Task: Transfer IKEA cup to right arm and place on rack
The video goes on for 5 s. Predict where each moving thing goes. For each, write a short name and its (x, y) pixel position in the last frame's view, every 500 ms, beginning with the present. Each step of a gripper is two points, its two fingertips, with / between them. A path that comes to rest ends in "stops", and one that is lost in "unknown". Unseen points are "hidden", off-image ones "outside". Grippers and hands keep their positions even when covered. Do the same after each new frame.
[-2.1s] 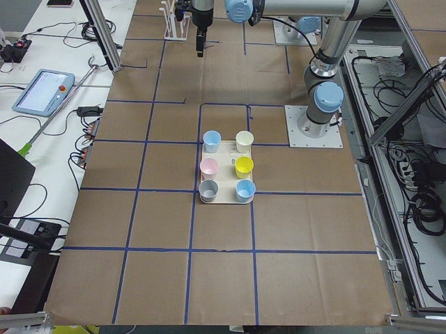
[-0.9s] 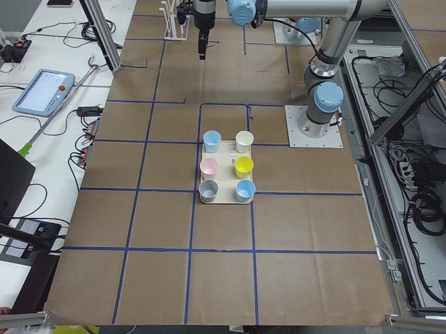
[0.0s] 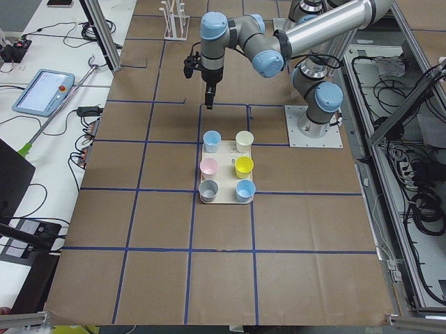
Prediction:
light blue cup: (212, 142) (212, 142) (212, 142) (212, 142) (212, 143) (211, 144) (209, 142) (190, 123) (173, 104) (173, 83) (173, 61)
robot's left gripper: (210, 108)/(213, 92) (213, 120)/(216, 105) (214, 130)/(215, 115) (214, 137)/(216, 121) (215, 139)/(216, 124) (213, 142)/(214, 132) (209, 136)/(209, 135) (196, 122)/(196, 121) (175, 96)/(175, 96) (163, 78)/(164, 78) (175, 58)/(175, 58)
robot's right gripper: outside outside outside (215, 4)/outside (215, 12)/(224, 13) (212, 13)/(224, 20) (213, 16)/(225, 24) stops

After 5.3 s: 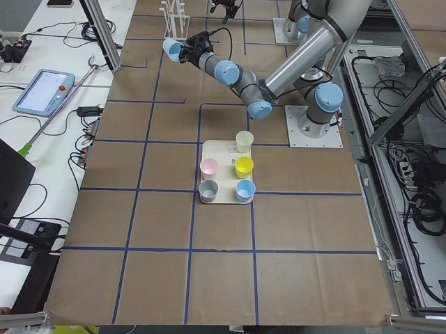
light blue cup: (173, 49) (176, 45) (180, 41) (184, 37) (188, 33) (190, 31) stops
robot's left gripper: (183, 46)/(184, 46) (188, 45)/(188, 45) (186, 39)/(187, 39) (191, 32)/(191, 32) (196, 30)/(197, 29) stops
robot's right gripper: (212, 13)/(223, 24) (209, 2)/(218, 16) (209, 4)/(218, 17) (204, 12)/(214, 24) (195, 11)/(205, 23) (188, 14)/(199, 27) (187, 20)/(198, 32) (187, 22)/(199, 35) (185, 24)/(197, 36) (184, 27)/(196, 38) (185, 30)/(193, 39)

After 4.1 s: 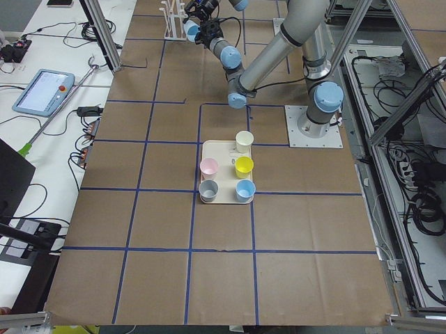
light blue cup: (192, 31) (192, 31) (192, 31) (191, 30) (190, 29) (189, 28) (178, 18) (164, 4) (158, 0) stops
robot's left gripper: (200, 29)/(200, 29) (200, 29)/(200, 29) (200, 29)/(200, 28) (197, 28)/(199, 27) (192, 32)/(200, 27) (184, 40)/(199, 30) (173, 48)/(188, 36) (155, 61)/(165, 45) (160, 74)/(164, 60) (192, 69)/(194, 56) (211, 57)/(211, 43)
robot's right gripper: (185, 25)/(197, 37) (184, 27)/(196, 39) (185, 30)/(193, 39) (185, 30)/(193, 39) (184, 29)/(192, 38) (179, 24)/(187, 32) (171, 10)/(175, 15) outside outside outside (155, 3)/outside

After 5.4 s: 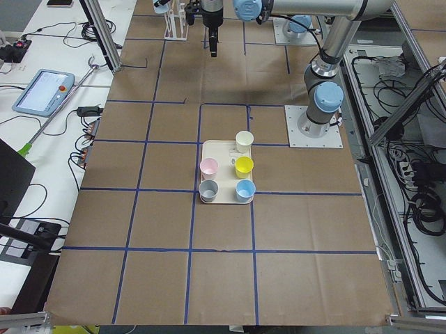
light blue cup: (160, 4) (162, 15) stops
cream cup: (244, 142) (244, 142) (244, 142) (244, 142) (244, 142) (244, 142) (243, 142) (240, 142) (218, 126) (186, 101) (180, 84)
robot's left gripper: (217, 64)/(217, 49) (236, 99)/(234, 82) (246, 116)/(243, 99) (244, 126)/(241, 110) (244, 134)/(242, 119) (244, 139)/(242, 124) (246, 138)/(245, 132) (244, 135)/(244, 134) (224, 120)/(224, 119) (192, 93)/(192, 93) (174, 77)/(174, 77)
robot's right gripper: (156, 7)/(157, 2) (157, 8)/(157, 0) (156, 4)/outside outside outside outside outside outside/(186, 8) outside/(186, 13) stops

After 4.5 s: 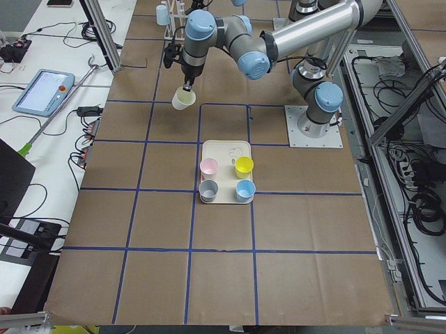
cream cup: (183, 99) (180, 83) (177, 67) (175, 52) (182, 42) (186, 36) (187, 33) stops
robot's left gripper: (189, 91)/(189, 91) (173, 76)/(174, 76) (177, 59)/(177, 58) (185, 51)/(186, 51) (192, 42)/(192, 41) (196, 36)/(196, 35) (197, 33)/(198, 32) stops
robot's right gripper: (178, 1)/(186, 14) (178, 2)/(186, 15) (178, 2)/(186, 15) outside/(185, 12) outside/(185, 10) outside/(186, 13) (180, 7)/(188, 21) (182, 18)/(192, 31) (182, 19)/(192, 31) (182, 21)/(192, 33) (180, 23)/(190, 35)

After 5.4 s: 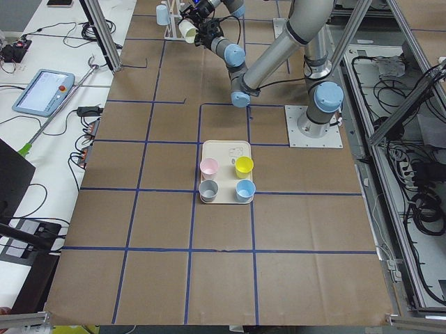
robot's left gripper: (197, 31)/(198, 31) (198, 31)/(198, 31) (197, 31)/(198, 31) (193, 33)/(199, 30) (189, 39)/(202, 30) (187, 52)/(201, 41) (171, 62)/(184, 49) (155, 77)/(163, 61) (170, 84)/(173, 70) (188, 73)/(190, 59) (201, 60)/(201, 46)
robot's right gripper: (178, 26)/(188, 37) (179, 31)/(186, 39) (180, 31)/(186, 38) (180, 31)/(186, 38) (180, 31)/(186, 38) (173, 24)/(179, 30) (163, 3)/(167, 6) outside outside outside outside

